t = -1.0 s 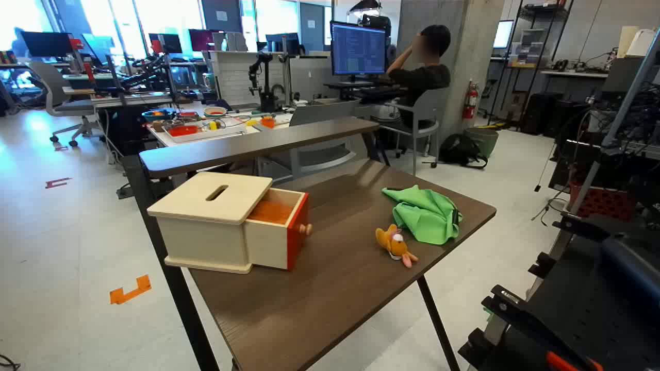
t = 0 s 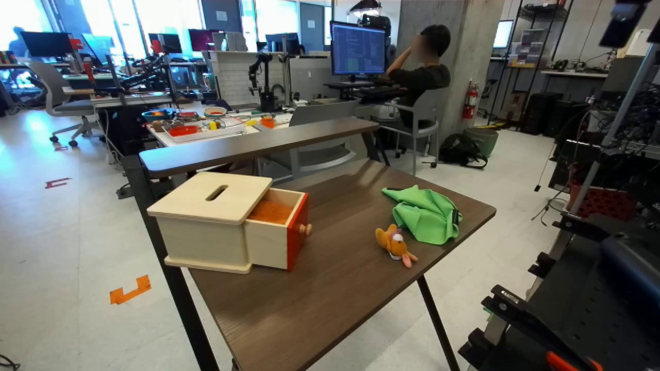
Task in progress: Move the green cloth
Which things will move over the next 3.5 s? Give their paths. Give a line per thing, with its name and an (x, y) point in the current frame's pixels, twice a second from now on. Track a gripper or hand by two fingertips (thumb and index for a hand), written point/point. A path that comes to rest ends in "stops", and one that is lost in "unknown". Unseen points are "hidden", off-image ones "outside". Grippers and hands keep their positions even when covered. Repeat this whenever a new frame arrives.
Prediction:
green cloth: (425, 214) (425, 214) (425, 214) (424, 214) (417, 208) (404, 198) (390, 189) (383, 184)
human hand: outside outside outside outside outside (656, 205)/(637, 193) (653, 193)/(632, 177) (658, 180)/(640, 168)
gripper: outside/(618, 45) (556, 110)/(513, 116) (483, 160)/(447, 166) (446, 206)/(414, 211) (430, 212)/(400, 217) (419, 204)/(390, 209) (402, 196)/(375, 200) (395, 186)/(369, 190)

